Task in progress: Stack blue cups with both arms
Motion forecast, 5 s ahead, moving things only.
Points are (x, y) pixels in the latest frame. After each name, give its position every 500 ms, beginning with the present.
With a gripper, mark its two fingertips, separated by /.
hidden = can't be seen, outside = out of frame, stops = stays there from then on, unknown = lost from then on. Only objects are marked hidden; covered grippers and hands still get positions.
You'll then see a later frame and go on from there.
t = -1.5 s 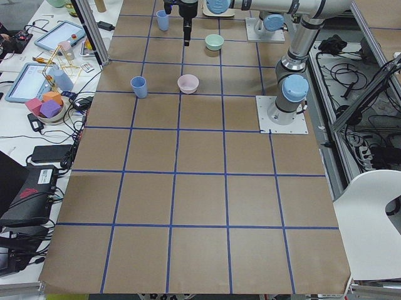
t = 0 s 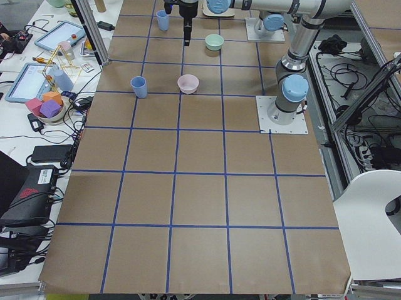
blue cup: (139, 87) (139, 87) (139, 87) (139, 87) (139, 87) (139, 87) (139, 87) (139, 87) (145, 76) (150, 66) (156, 56)
right gripper: (187, 46)/(187, 41) (187, 46)/(188, 41) (187, 46)/(188, 41) (188, 47)/(188, 42) (162, 56)/(163, 51) (141, 66)/(143, 60) (138, 75)/(140, 70) (135, 84)/(137, 80) (142, 73)/(143, 70) (148, 61)/(149, 59) (154, 50)/(154, 48)

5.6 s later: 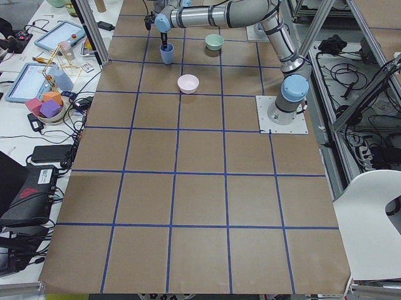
blue cup: hidden (167, 19) (167, 15) (167, 17) (167, 25) (168, 33) (168, 38) (167, 38) (166, 38) (165, 42) (165, 46)
left gripper: outside (165, 14)/(165, 12) (165, 10)/(165, 7) (165, 12)/(165, 10) (166, 20)/(166, 18) (167, 28)/(167, 26) (167, 33)/(167, 31) (166, 33)/(166, 31) (165, 34)/(165, 31) (164, 33)/(164, 29) (162, 33)/(164, 27)
right gripper: (165, 49)/(165, 47) (164, 42)/(164, 38) (173, 33)/(173, 29) (182, 32)/(182, 28) (187, 36)/(187, 33) (192, 41)/(192, 37) (194, 44)/(194, 40) stops

